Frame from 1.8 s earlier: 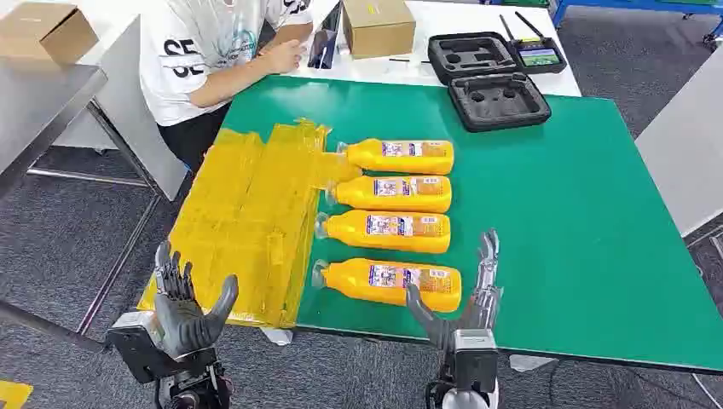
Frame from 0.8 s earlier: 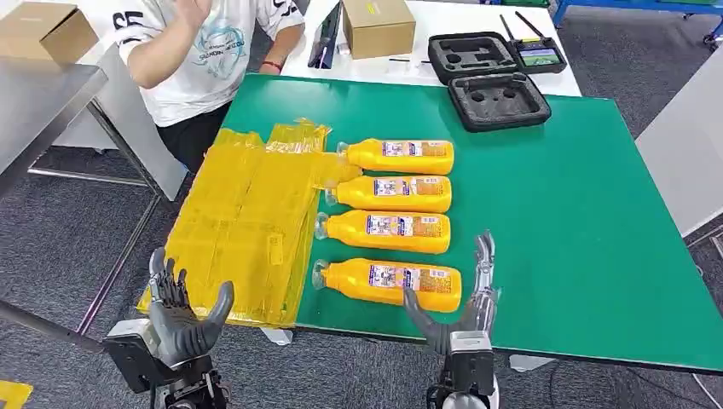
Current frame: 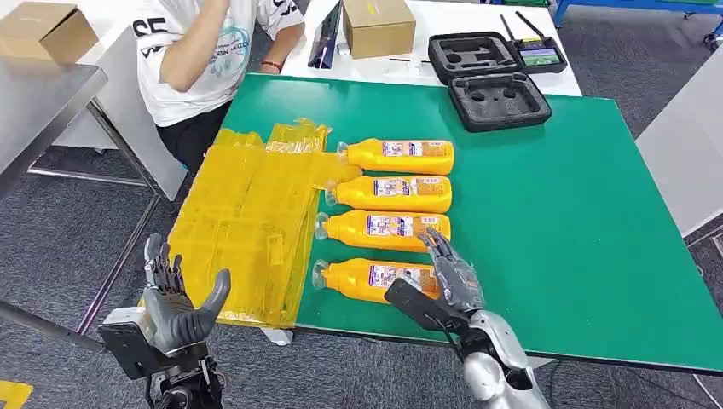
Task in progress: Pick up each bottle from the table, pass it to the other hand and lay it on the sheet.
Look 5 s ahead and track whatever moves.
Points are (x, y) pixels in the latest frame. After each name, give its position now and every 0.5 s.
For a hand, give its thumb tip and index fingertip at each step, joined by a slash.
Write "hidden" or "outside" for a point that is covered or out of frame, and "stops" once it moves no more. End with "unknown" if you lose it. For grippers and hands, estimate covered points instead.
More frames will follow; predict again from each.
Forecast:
orange detergent bottle: (392, 282) (392, 282) (391, 282) (391, 278) (391, 277) (384, 267) (368, 240) (346, 229) (314, 241) (293, 249) (286, 261)
left robot hand: (224, 271)/(155, 235) (225, 267)/(157, 231) (227, 264)/(159, 227) (228, 264)/(162, 228) (229, 266)/(164, 231) (234, 268)/(173, 232) (244, 271)/(193, 229) (269, 274)/(223, 230) (316, 278)/(269, 239) (324, 275)/(294, 221) (314, 274)/(287, 216)
right robot hand: (398, 285)/(426, 230) (402, 294)/(419, 236) (407, 304)/(412, 241) (409, 306)/(409, 247) (408, 306)/(408, 253) (400, 301)/(403, 249) (379, 290)/(395, 232) (356, 288)/(377, 226) (330, 300)/(343, 238) (311, 309)/(327, 249) (305, 316)/(319, 257)

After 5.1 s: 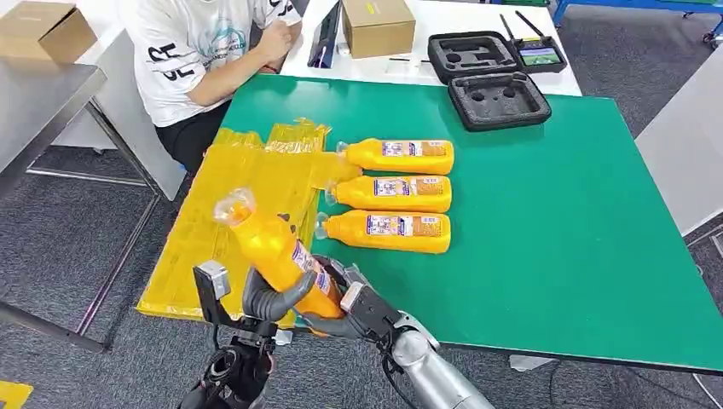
orange detergent bottle: (285, 263) (283, 267) (282, 272) (271, 261) (255, 240) (238, 219) (233, 217) (232, 228) (230, 235) (230, 239) (230, 245)
left robot hand: (312, 273)/(285, 216) (306, 271)/(279, 217) (300, 269)/(272, 219) (289, 260)/(272, 213) (276, 247)/(276, 203) (263, 234)/(280, 193) (259, 236)/(283, 199) (259, 247)/(282, 212) (260, 255)/(282, 213) (266, 261)/(279, 205) (268, 253)/(274, 202)
right robot hand: (305, 317)/(317, 259) (301, 321)/(315, 252) (297, 325)/(312, 246) (306, 317)/(327, 228) (324, 300)/(355, 203) (342, 283)/(383, 177) (345, 274)/(389, 168) (340, 271)/(383, 170) (338, 271)/(379, 171) (334, 272)/(376, 173) (332, 275)/(371, 179)
human hand on the left: (278, 23)/(290, 31) (279, 24)/(291, 31) (280, 24)/(292, 32) (280, 25)/(292, 33) (280, 25)/(292, 33) (279, 26)/(292, 33) (279, 26)/(291, 33) (279, 26)/(291, 33) (279, 26)/(291, 33) (274, 26)/(286, 33) (266, 54)/(275, 61)

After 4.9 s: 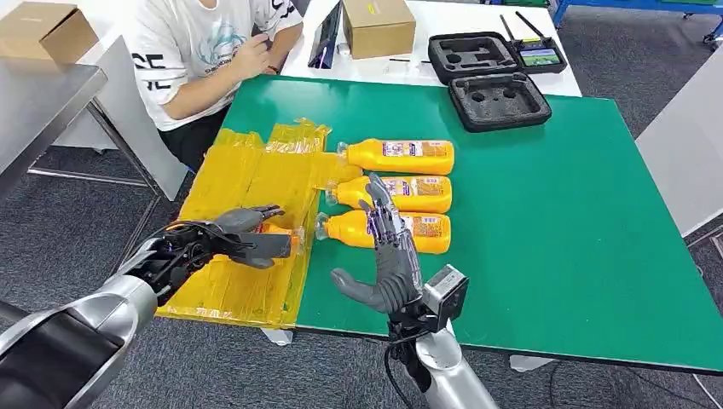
orange detergent bottle: (230, 244) (228, 250) (228, 250) (228, 250) (228, 250) (228, 250) (238, 216) (242, 151) (245, 125) stops
orange detergent bottle: (387, 230) (387, 230) (391, 261) (393, 285) (396, 291) (409, 313) stops
orange detergent bottle: (393, 193) (393, 193) (393, 193) (393, 193) (393, 193) (393, 193) (393, 193) (393, 193) (393, 193) (402, 217) (407, 235)
left robot hand: (271, 263)/(279, 208) (253, 212)/(256, 181) (247, 197)/(228, 142) (222, 189)/(184, 122) (140, 207)/(102, 170) (145, 224)/(106, 183) (169, 236)/(108, 202) (178, 243)/(104, 213) (180, 243)/(100, 214) (175, 239)/(94, 212) (169, 238)/(87, 213)
right robot hand: (333, 273)/(373, 175) (329, 284)/(366, 192) (318, 290)/(349, 197) (323, 287)/(349, 201) (382, 258)/(404, 203) (398, 269)/(407, 210) (390, 255)/(396, 182) (397, 261)/(391, 185) (403, 258)/(391, 180) (401, 270)/(383, 197) (413, 288)/(389, 215)
human hand on the left: (260, 36)/(270, 42) (293, 128)/(297, 138) (330, 202)/(332, 224) (357, 244)/(358, 274) (325, 181)/(327, 207) (217, 224)/(200, 253) (221, 192)/(210, 220) (228, 132)/(221, 155) (294, 146)/(290, 165) (347, 203)/(349, 222) (358, 206)/(363, 223)

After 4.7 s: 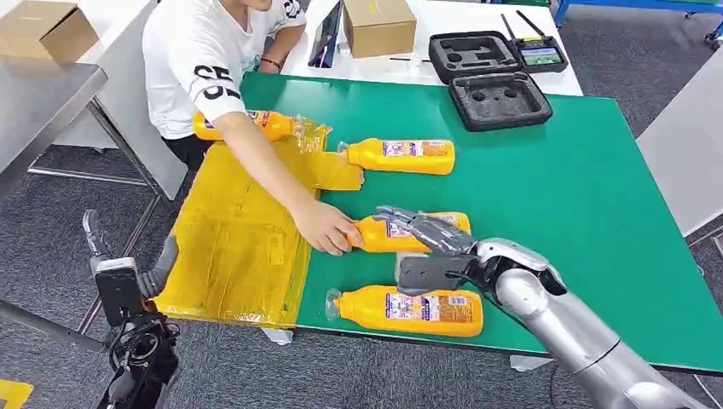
orange detergent bottle: (408, 233) (406, 237) (404, 241) (404, 245) (404, 249) stops
orange detergent bottle: (400, 156) (400, 172) (401, 189) (399, 189) (398, 189) (396, 189) (397, 190) (399, 197) stops
left robot hand: (172, 237)/(90, 211) (167, 238)/(85, 214) (162, 240)/(80, 217) (166, 237)/(85, 214) (170, 234)/(90, 211) (173, 233)/(94, 209) (174, 234)/(96, 212) (175, 236)/(97, 214) (180, 241)/(104, 218) (184, 255)/(112, 235) (188, 263)/(116, 243)
right robot hand: (399, 280)/(377, 210) (423, 293)/(396, 218) (447, 305)/(415, 226) (437, 317)/(406, 245) (426, 329)/(398, 263) (418, 339)/(392, 279) (423, 345)/(398, 288) (424, 345)/(406, 290) (423, 348)/(407, 291) (423, 349)/(407, 297) (423, 350)/(406, 300)
human hand on the left: (354, 224)/(360, 243) (361, 194)/(364, 210) (369, 165)/(368, 176) (359, 190)/(358, 203) (348, 214)/(347, 230) (337, 233)/(337, 252) (345, 177)/(342, 191) (347, 181)/(342, 195) (241, 71)/(246, 82) (255, 77)/(263, 87) (254, 77)/(262, 87)

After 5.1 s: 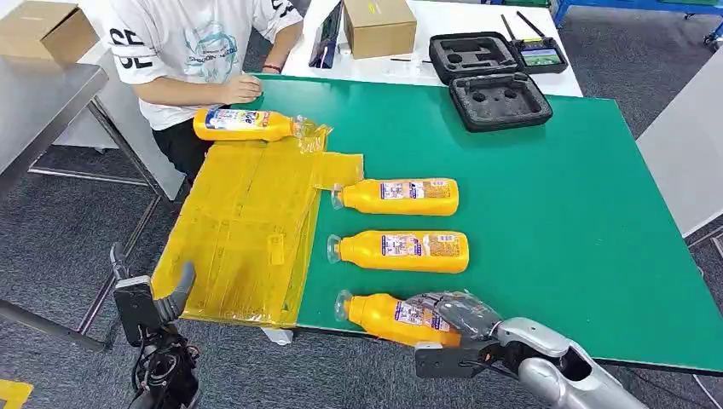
orange detergent bottle: (415, 322) (380, 290) (354, 269) (341, 263) (329, 256) (328, 260) (318, 270) (309, 274) (301, 273) (259, 241) (228, 194)
left robot hand: (189, 264)/(116, 244) (186, 257)/(108, 233) (204, 255)/(131, 225) (253, 262)/(202, 223) (302, 270)/(272, 220) (322, 271)/(289, 228) (318, 270)/(301, 216) (313, 265)/(300, 212) (306, 257)/(291, 212) (268, 226)/(239, 187) (251, 203)/(209, 160)
right robot hand: (423, 350)/(406, 301) (394, 324)/(386, 269) (370, 306)/(370, 248) (354, 300)/(359, 243) (339, 294)/(349, 238) (337, 296)/(343, 244) (330, 304)/(335, 253) (322, 312)/(331, 250) (312, 320)/(332, 239) (353, 293)/(357, 216) (385, 288)/(378, 198)

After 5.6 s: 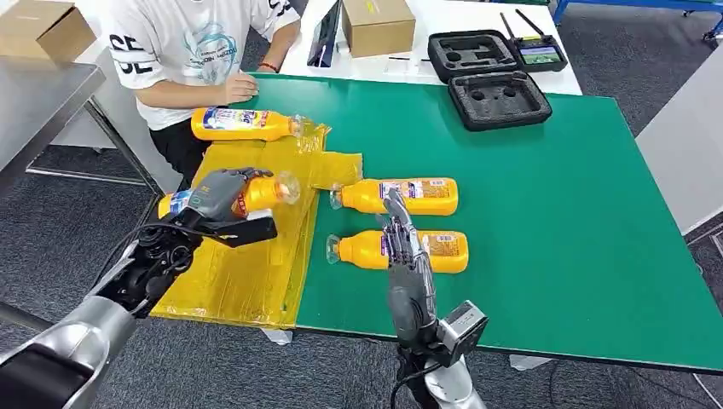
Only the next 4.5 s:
orange detergent bottle: (225, 200) (238, 211) (238, 226) (238, 237) (239, 247) (240, 256) (241, 259) (241, 258) (236, 219) (233, 170)
left robot hand: (249, 220)/(271, 174) (262, 232)/(286, 190) (262, 245)/(287, 208) (263, 242)/(278, 201) (265, 228)/(263, 178) (267, 214)/(248, 155) (234, 194)/(187, 123) (181, 188)/(117, 127) (179, 212)/(108, 171) (201, 239)/(126, 207)
right robot hand: (394, 290)/(392, 191) (355, 282)/(398, 181) (347, 273)/(394, 174) (342, 270)/(389, 174) (339, 271)/(384, 178) (335, 273)/(378, 182) (326, 284)/(365, 192) (329, 292)/(355, 205) (368, 273)/(382, 201) (412, 259)/(418, 196)
human hand on the left: (249, 75)/(258, 86) (249, 75)/(258, 86) (249, 75)/(258, 86) (249, 75)/(258, 86) (249, 75)/(258, 86) (249, 76)/(258, 86) (238, 59)/(246, 70) (220, 146)/(216, 162) (210, 183)/(201, 203) (209, 146)/(199, 163)

